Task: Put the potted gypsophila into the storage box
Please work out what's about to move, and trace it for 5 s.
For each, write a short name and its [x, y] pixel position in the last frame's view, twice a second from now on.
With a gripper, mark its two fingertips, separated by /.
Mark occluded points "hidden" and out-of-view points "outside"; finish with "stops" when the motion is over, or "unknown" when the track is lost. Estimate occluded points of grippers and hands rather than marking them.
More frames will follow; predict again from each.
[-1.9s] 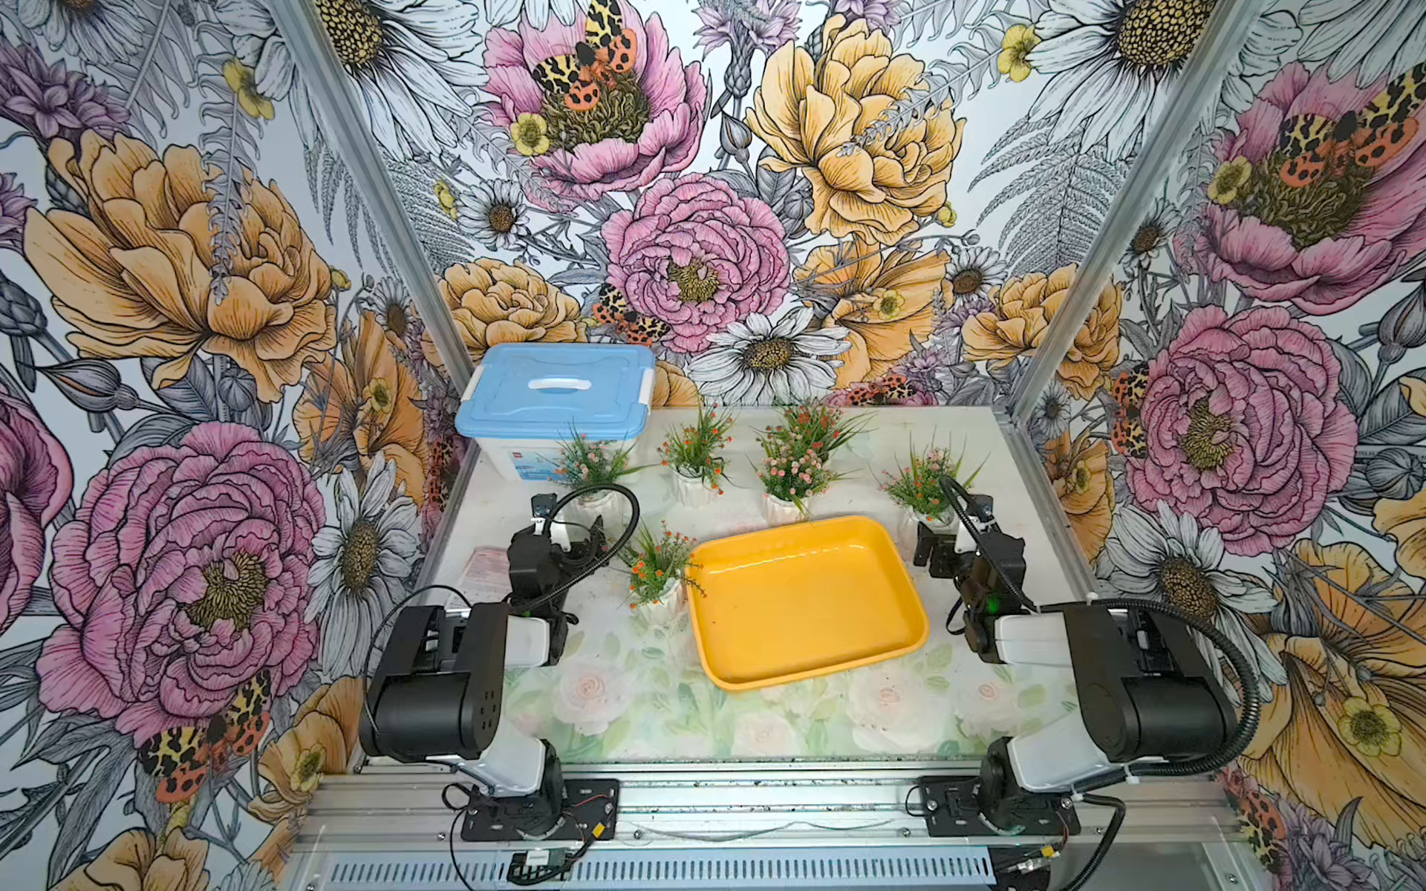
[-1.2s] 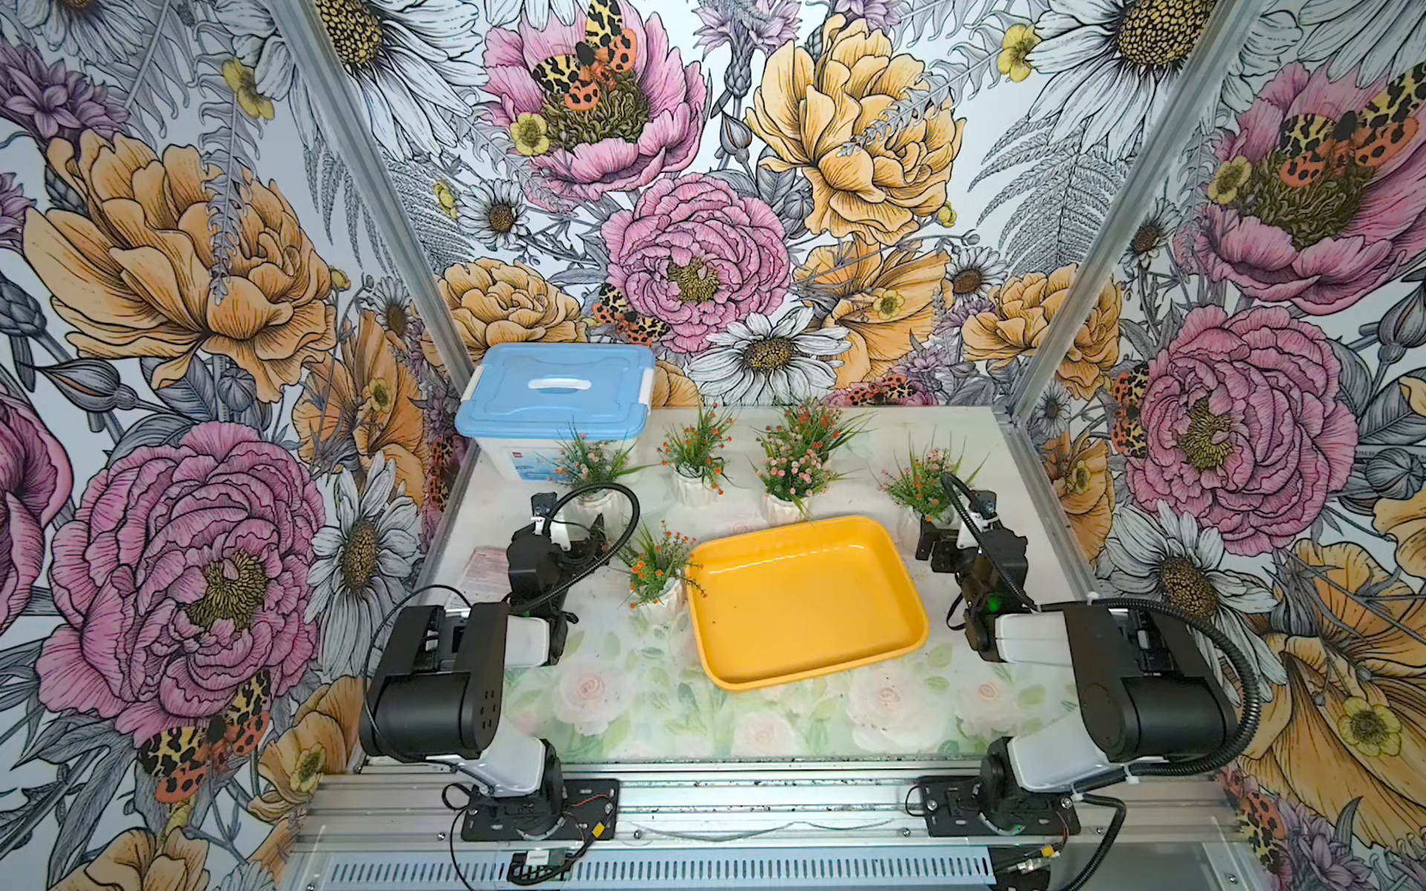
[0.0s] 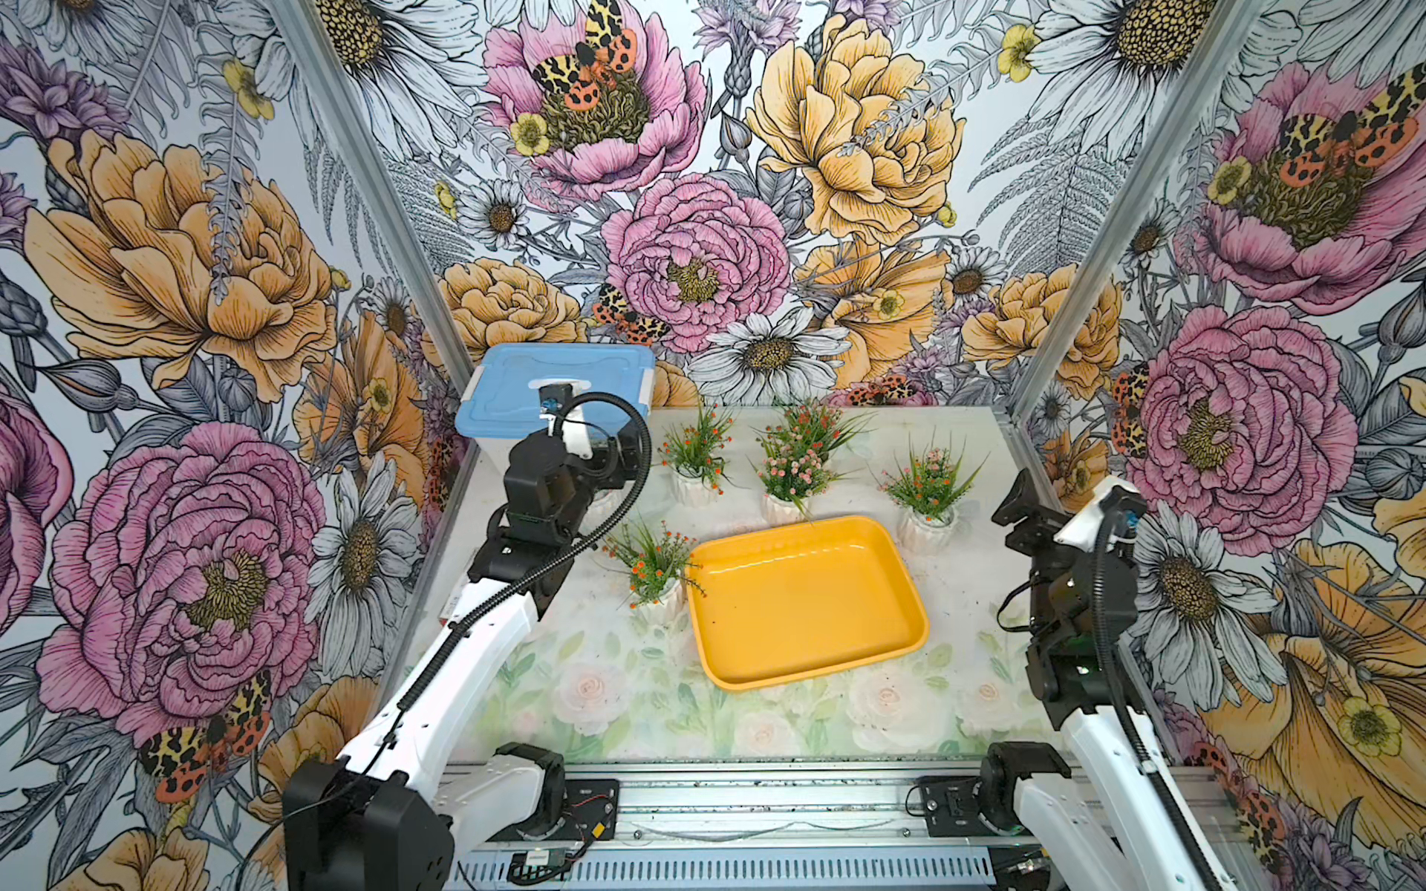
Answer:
potted gypsophila with pink flowers and long grass: [927, 495] [927, 495] [927, 495] [927, 495] [927, 495] [927, 495] [930, 493] [934, 491] [927, 473] [864, 528] [847, 538]
left gripper: [613, 434]/[637, 446] [733, 419]/[751, 434] [781, 427]/[799, 447] [777, 419]/[795, 439] [774, 432]/[793, 452] [771, 445]/[791, 465] [768, 445]/[789, 465] [765, 442]/[787, 462] [754, 426]/[775, 444] [715, 425]/[737, 442] [694, 440]/[716, 456]
right gripper: [996, 515]/[1025, 474] [911, 450]/[922, 417] [861, 452]/[884, 418] [953, 474]/[978, 447] [951, 493]/[975, 466] [950, 513]/[972, 484] [949, 515]/[969, 487] [949, 513]/[966, 486] [941, 501]/[958, 476] [883, 548]/[897, 524] [865, 558]/[877, 533]

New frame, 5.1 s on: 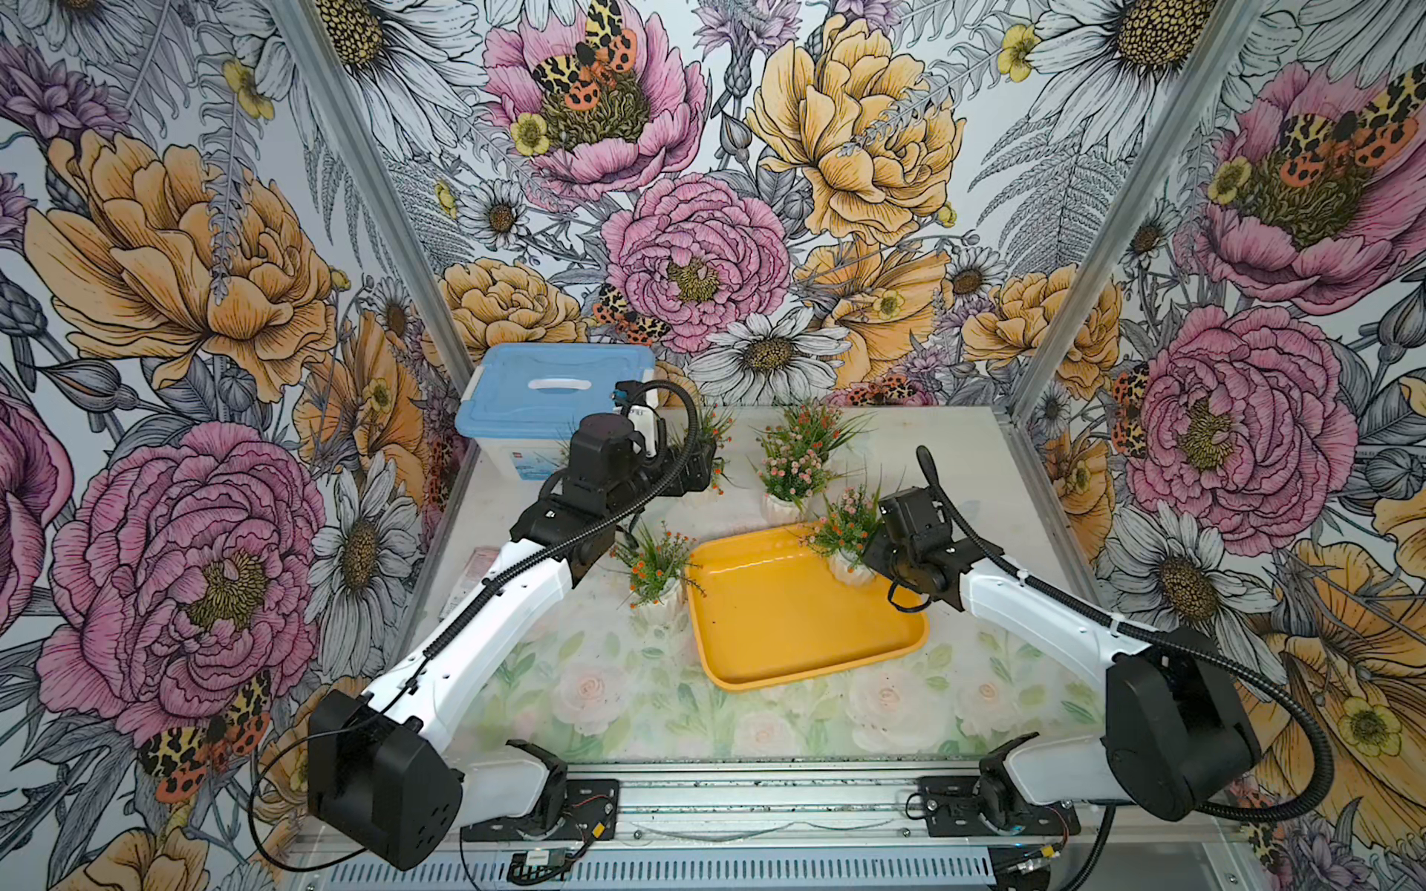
potted gypsophila with orange flowers: [655, 572] [655, 572] [655, 572] [655, 572] [655, 572] [660, 572] [662, 575] [664, 567] [673, 539] [771, 584] [869, 595]
left gripper: [691, 443]/[713, 459] [655, 454]/[677, 470] [624, 501]/[645, 527] [592, 548]/[613, 583] [606, 561]/[622, 597] [633, 559]/[642, 593] [646, 561]/[653, 590] [646, 554]/[653, 581] [653, 528]/[657, 552] [766, 566]/[760, 590] [862, 575]/[856, 599]
right gripper: [864, 557]/[876, 532] [871, 544]/[887, 515] [802, 541]/[812, 508] [733, 539]/[737, 502] [717, 544]/[720, 506] [731, 552]/[733, 515] [744, 557]/[746, 519] [781, 546]/[784, 508] [856, 526]/[862, 486] [885, 550]/[896, 512] [925, 566]/[938, 528]

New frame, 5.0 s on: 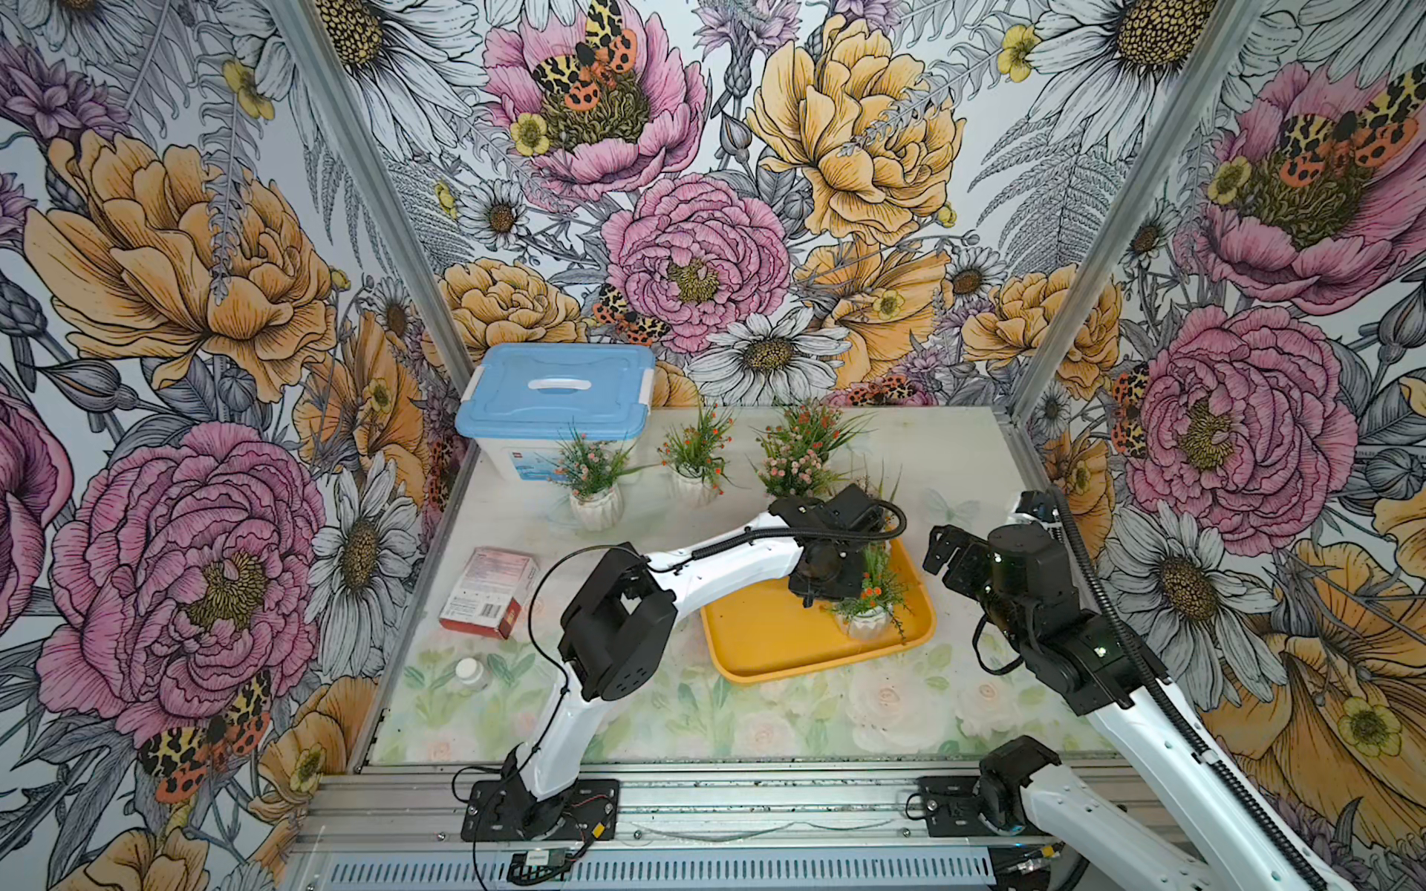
potted gypsophila with pale pink flowers: [593, 479] [593, 479] [593, 479] [593, 479] [593, 479] [593, 479] [595, 479] [606, 481] [618, 486] stops
left gripper: [862, 575]/[856, 599] [885, 572]/[876, 597] [829, 528]/[822, 565] [699, 496]/[695, 535] [591, 515]/[568, 557] [591, 497]/[566, 532] [593, 492]/[570, 528] [606, 488]/[593, 521] [613, 488]/[602, 517] [617, 491]/[606, 520] [618, 499]/[605, 526]
right gripper: [925, 566]/[938, 528] [947, 572]/[963, 535] [939, 554]/[955, 515] [887, 506]/[899, 467] [766, 466]/[769, 425] [762, 459]/[764, 419] [762, 461]/[764, 421] stops

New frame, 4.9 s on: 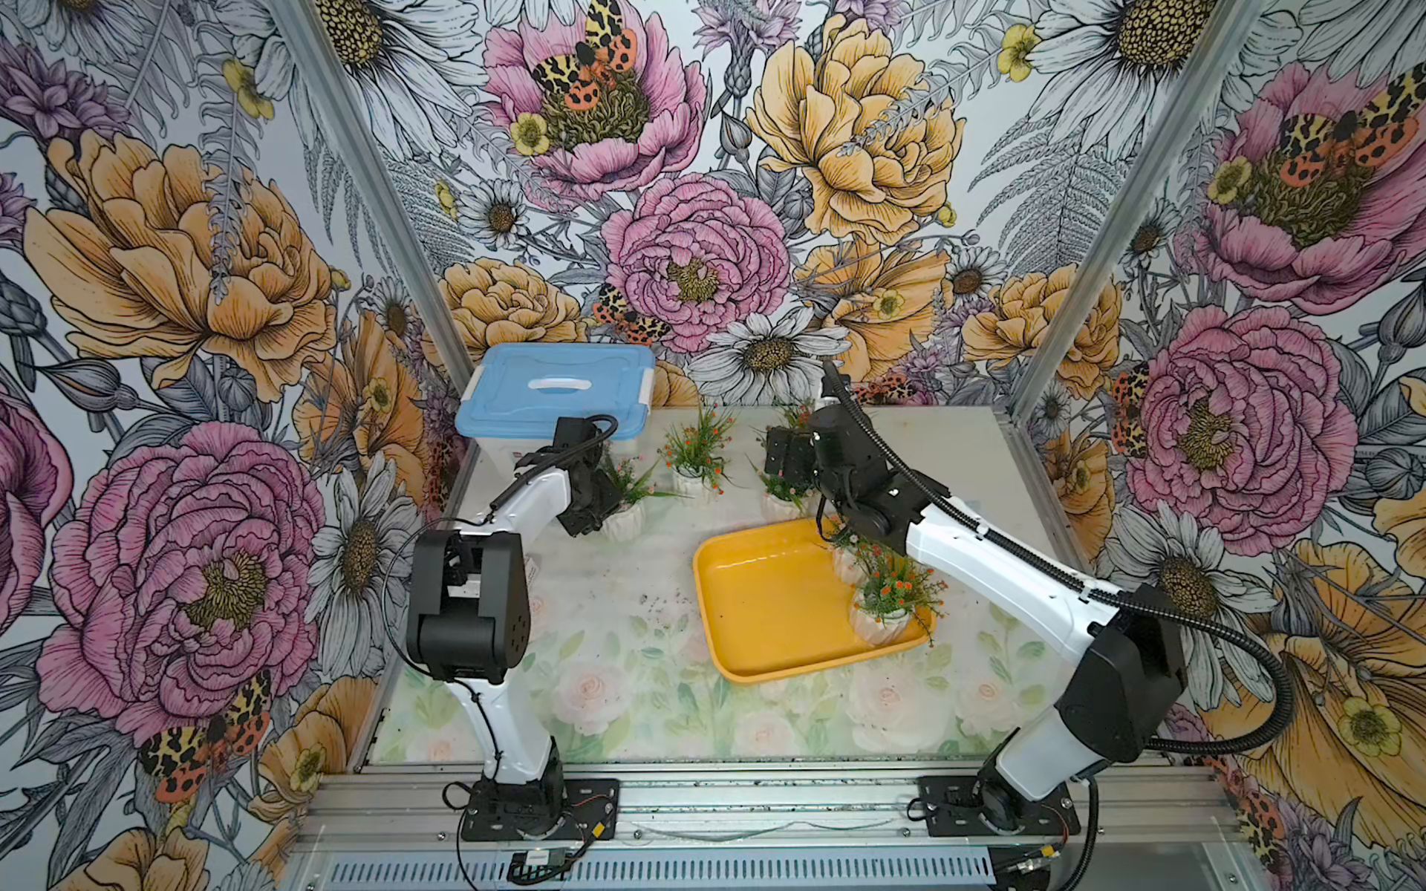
potted gypsophila with pale pink flowers: [624, 495] [632, 499] [647, 509] [644, 506] [646, 506] [654, 509] [655, 510] [652, 513] [669, 503] [772, 555] [832, 584]
left gripper: [617, 499]/[604, 526] [625, 503]/[613, 527] [633, 514]/[621, 539] [620, 532]/[590, 568] [633, 523]/[604, 561] [639, 520]/[617, 552] [646, 517]/[626, 541] [645, 518]/[626, 543] [658, 505]/[644, 530] [763, 543]/[748, 569] [821, 571]/[805, 595]
right gripper: [766, 470]/[769, 430] [767, 474]/[769, 434] [769, 484]/[771, 444] [771, 489]/[774, 449] [771, 492]/[775, 452] [769, 492]/[772, 454] [773, 486]/[775, 448] [795, 500]/[799, 460] [840, 512]/[847, 470] [907, 539]/[920, 499] [924, 564]/[937, 522]

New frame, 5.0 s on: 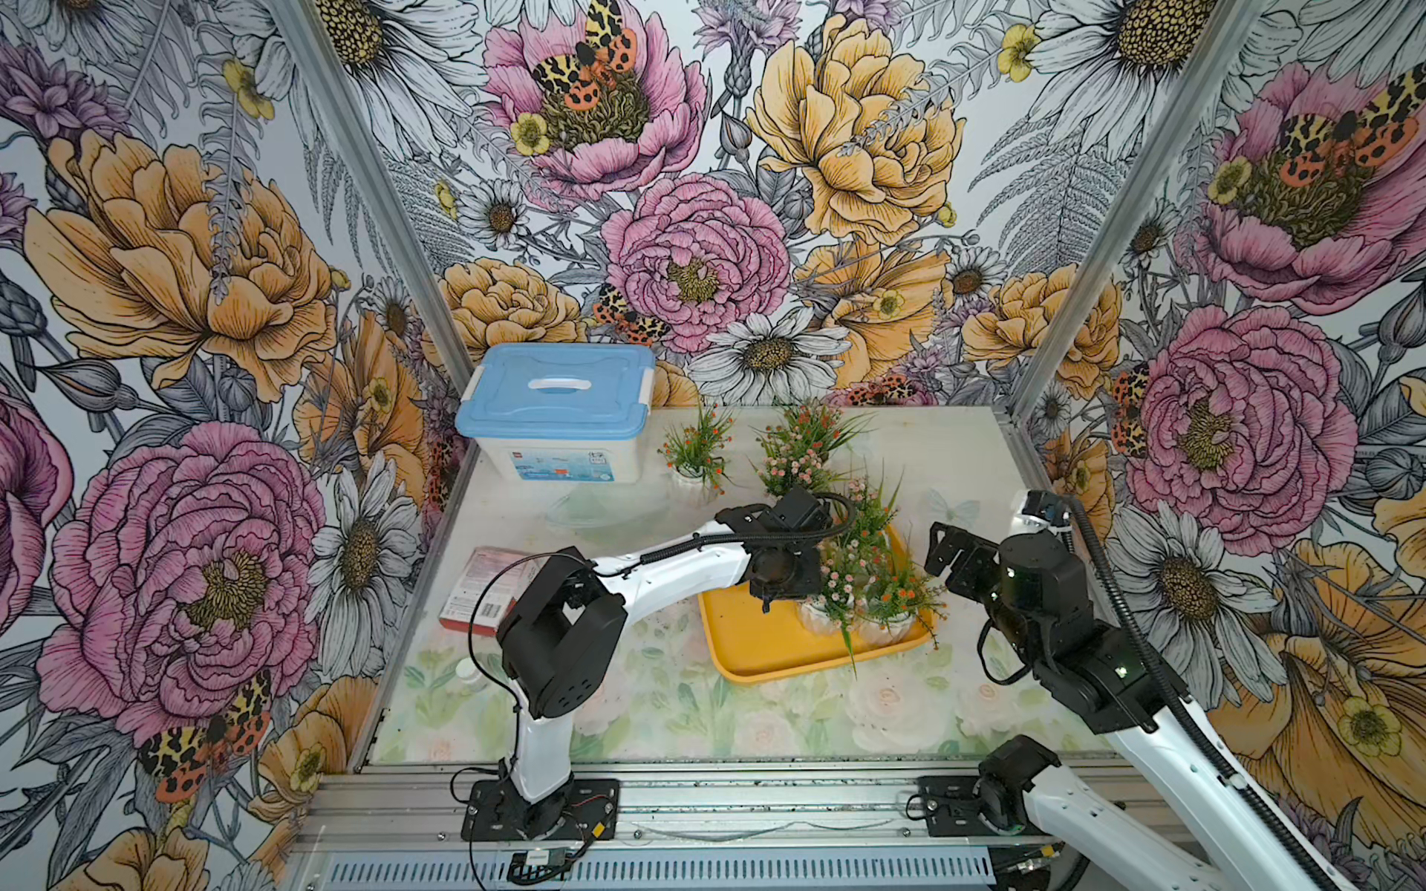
potted gypsophila with pale pink flowers: [835, 586] [842, 592] [844, 608] stops
left gripper: [824, 572]/[809, 597] [832, 576]/[816, 601] [837, 589]/[817, 615] [781, 521]/[769, 549] [737, 484]/[726, 513] [705, 471]/[693, 498] [680, 459]/[666, 485] [696, 457]/[681, 483] stops
right gripper: [925, 566]/[938, 523] [929, 577]/[940, 535] [924, 579]/[935, 536] [903, 548]/[914, 506] [855, 517]/[864, 474] [801, 489]/[806, 447] [756, 468]/[758, 425] [774, 482]/[776, 440] [808, 496]/[814, 456] stops

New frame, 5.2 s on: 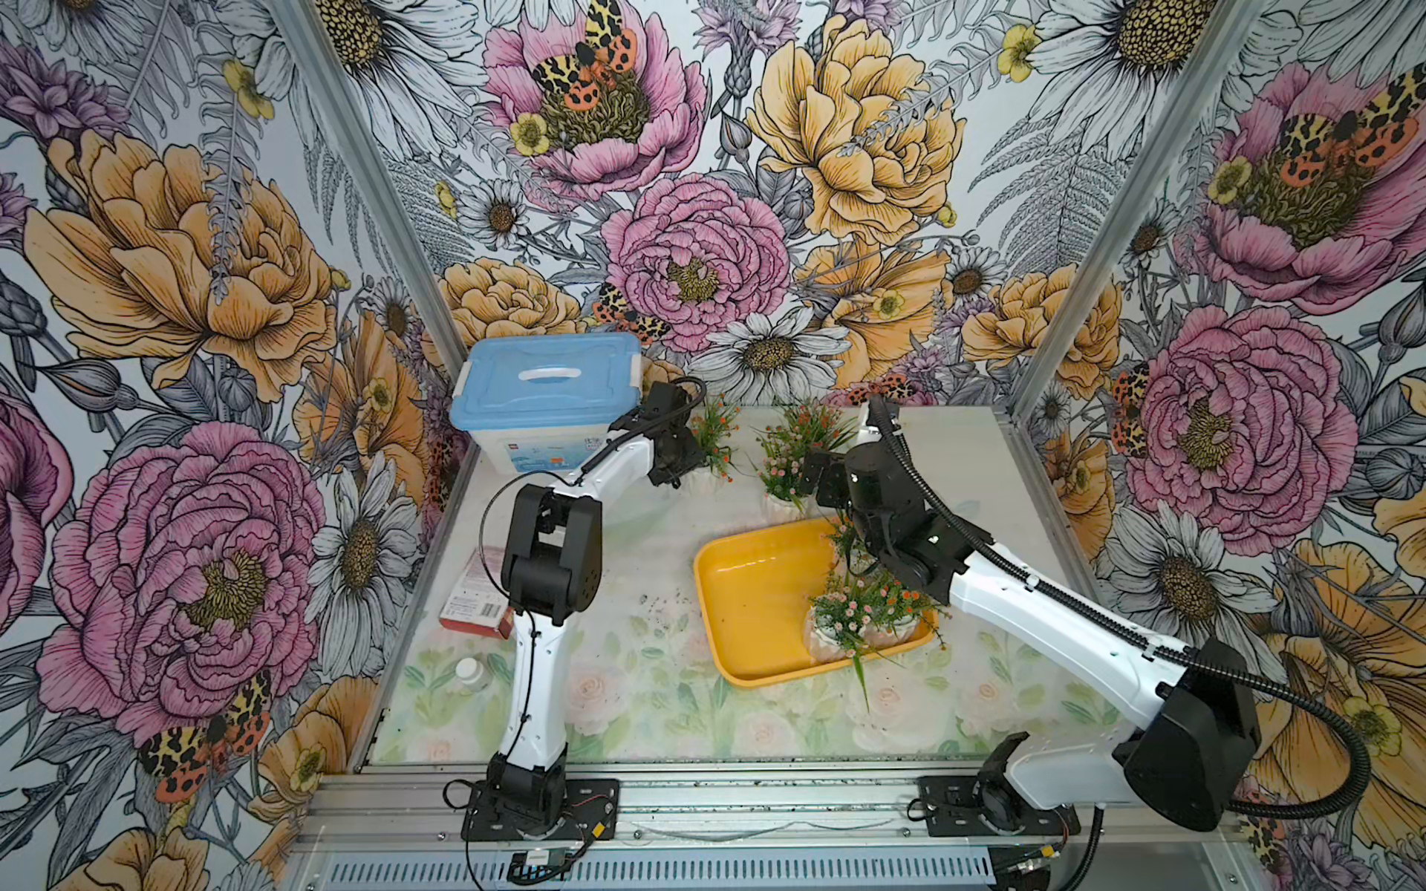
potted gypsophila with red flowers: [704, 448] [695, 461] [697, 461] [710, 467] [777, 538] [808, 546] [825, 551] stops
left gripper: [700, 454]/[686, 479] [693, 461]/[677, 488] [691, 461]/[676, 487] [699, 467]/[688, 492] [764, 527]/[753, 554] [796, 533]/[784, 560] [799, 515]/[787, 543] [762, 476]/[751, 505] [752, 459]/[744, 489] [764, 459]/[757, 490] [771, 461]/[764, 492]
right gripper: [816, 501]/[822, 461] [816, 501]/[822, 461] [821, 503]/[828, 462] [836, 507]/[843, 463] [846, 547]/[852, 502] [874, 574]/[878, 531] [885, 575]/[889, 533] [854, 534]/[860, 491] [804, 501]/[808, 462] [807, 498]/[812, 457] [816, 497]/[820, 454]

